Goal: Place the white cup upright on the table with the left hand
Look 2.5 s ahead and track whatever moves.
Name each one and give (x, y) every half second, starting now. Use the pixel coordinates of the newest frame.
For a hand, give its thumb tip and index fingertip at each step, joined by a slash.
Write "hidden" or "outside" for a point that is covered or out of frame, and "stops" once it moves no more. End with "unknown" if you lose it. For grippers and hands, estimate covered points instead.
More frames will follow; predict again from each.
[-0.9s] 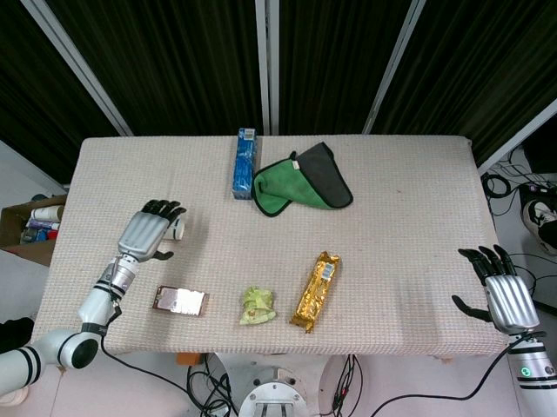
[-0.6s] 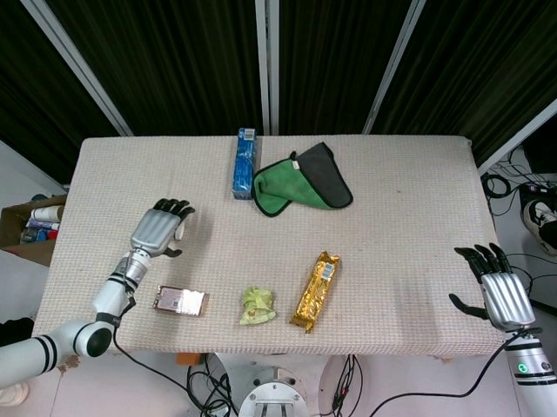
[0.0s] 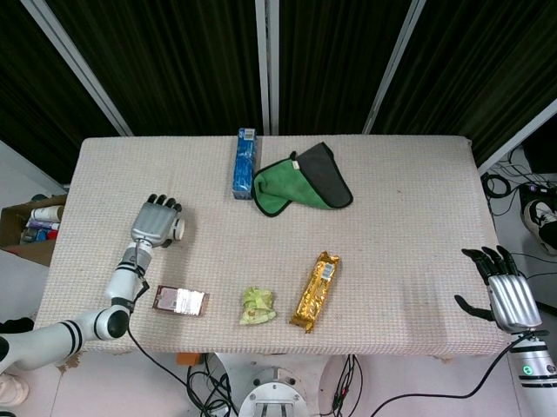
white paper cup: (170, 228) (174, 218) (199, 218) (201, 224) (188, 225) (188, 225)
left robot hand: (170, 241)/(179, 208) (178, 231)/(184, 202) (211, 224)/(202, 199) (210, 233)/(203, 207) (184, 231)/(182, 195) (106, 250)/(105, 213)
right robot hand: (456, 296)/(463, 251) (458, 298)/(465, 252) (460, 299)/(466, 253) (459, 299)/(466, 253) (459, 299)/(466, 253) (469, 295)/(478, 248)

